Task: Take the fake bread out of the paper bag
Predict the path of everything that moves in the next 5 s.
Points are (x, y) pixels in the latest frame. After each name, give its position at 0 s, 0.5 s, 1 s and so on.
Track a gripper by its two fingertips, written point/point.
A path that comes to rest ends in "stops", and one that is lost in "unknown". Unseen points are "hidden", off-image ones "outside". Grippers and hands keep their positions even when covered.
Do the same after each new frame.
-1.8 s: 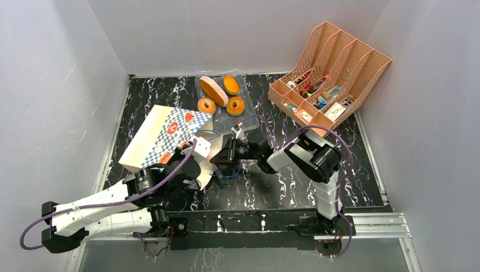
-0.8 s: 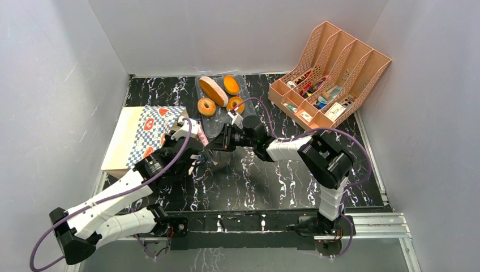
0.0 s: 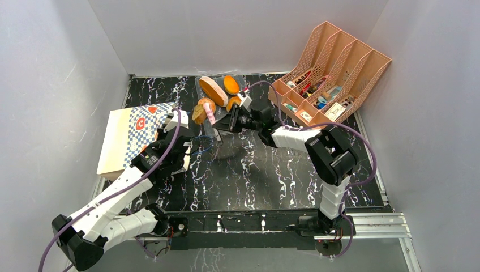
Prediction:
checkered paper bag: (143, 141) (145, 141) (147, 139) (148, 139) (152, 138) (158, 138) (166, 139) (171, 141) (167, 140) (164, 140) (161, 139)
pink tongs: (212, 122) (222, 104) (227, 119) (231, 125) (234, 129) (230, 136) (216, 152) (207, 168) (196, 171) (185, 174) (181, 174)
small brown bread slice: (199, 113) (211, 94) (218, 96) stops
robot's left gripper: (160, 139)/(160, 139) (163, 137)/(163, 137) (164, 136)/(164, 136) (164, 136)/(164, 136) (170, 137)/(170, 137) (180, 142)/(180, 142) (182, 144)/(182, 144) (179, 146)/(179, 146) stops
robot's right gripper: (214, 126)/(214, 126) (222, 107)/(222, 107) (227, 120)/(228, 121) (230, 128)/(232, 129) (232, 131)/(234, 132) (232, 134)/(235, 135) (213, 157)/(215, 157) (205, 175)/(207, 175) (196, 180)/(200, 180) (190, 180)/(195, 177) (189, 183)/(194, 177)

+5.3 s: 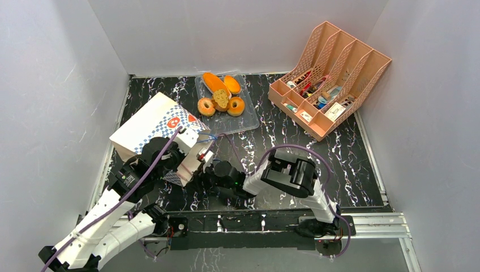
pink tongs: (179, 174) (180, 172) (189, 169) (200, 166) (200, 166) (203, 163) (198, 165) (192, 168) (188, 169) stops
robot's right gripper: (188, 184)/(193, 177) (188, 179)/(190, 176) (197, 177)/(199, 176) (197, 170)/(199, 169) (205, 171)/(208, 172) (198, 163)/(201, 164) (194, 164)/(198, 164) (190, 163)/(194, 163) (188, 168)/(193, 169) (198, 173)/(202, 173) (191, 173)/(196, 172)

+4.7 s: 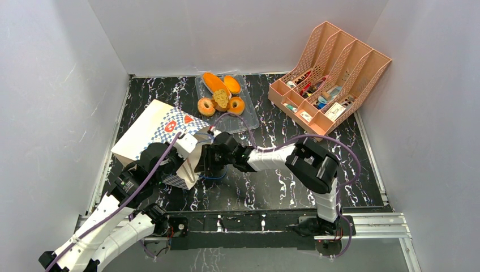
robot's right gripper: (195, 172)/(200, 171) (185, 177)/(191, 174) (184, 175)/(191, 171) (182, 173)/(189, 169) (184, 172)/(192, 166) (185, 172)/(193, 166) (188, 174)/(196, 169) (186, 174)/(193, 169) (181, 172)/(185, 169) (189, 171)/(190, 171) (200, 169)/(201, 168)

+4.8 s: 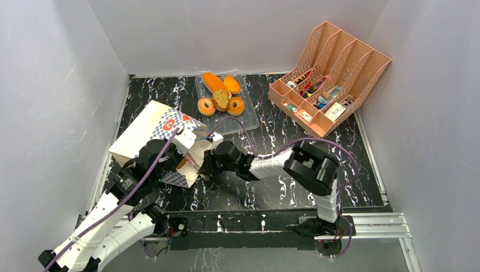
checkered paper bag: (161, 143) (167, 139) (173, 136) (171, 134) (159, 134) (154, 134) (162, 132) (178, 126) (182, 125) (186, 122) (187, 116)
pink tongs: (195, 165) (193, 165) (196, 157) (201, 148) (207, 140) (216, 127) (229, 107) (229, 104) (231, 102) (234, 103) (238, 105)
round brown bread slice: (179, 159) (177, 157) (180, 149) (185, 139) (191, 132) (200, 117) (214, 95) stops
robot's left gripper: (179, 149)/(179, 149) (181, 141)/(181, 141) (180, 137)/(180, 137) (172, 136)/(172, 136) (165, 136)/(165, 136) (162, 136)/(162, 136) (157, 127)/(157, 127) (154, 113)/(154, 113) (154, 117)/(154, 117) (161, 120)/(161, 120) (163, 113)/(163, 113)
robot's right gripper: (200, 171)/(201, 171) (197, 171)/(199, 170) (200, 156)/(201, 156) (204, 153)/(205, 153) (212, 147)/(213, 147) (224, 142)/(225, 141) (231, 127)/(233, 127) (228, 112)/(229, 112) (231, 110)/(233, 110) (233, 109)/(236, 110) (236, 109)/(240, 110)

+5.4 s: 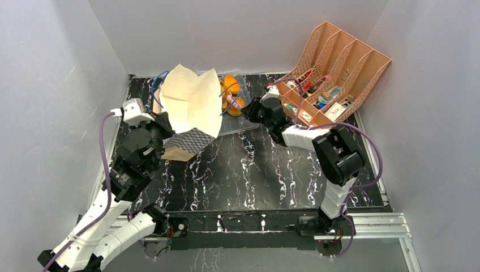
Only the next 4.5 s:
checkered paper bag: (188, 113) (190, 116) (201, 119) (196, 127) (190, 131) stops
pink tongs: (241, 108) (251, 113) (267, 118) (270, 126) (266, 133) stops
robot's left gripper: (164, 112)/(164, 112) (167, 114)/(167, 114) (176, 118)/(176, 118) (171, 131)/(171, 131) (165, 137)/(171, 132) (161, 130)/(170, 122) (137, 116)/(152, 106) (129, 44)/(155, 35) (82, 76)/(96, 58) (117, 124)/(128, 114)
robot's right gripper: (242, 109)/(245, 109) (253, 114)/(255, 114) (269, 117)/(271, 117) (271, 130)/(275, 130) (265, 134)/(274, 135) (264, 133)/(275, 135) (257, 122)/(272, 123) (256, 102)/(275, 104) (254, 99)/(275, 101) (252, 102)/(273, 104)

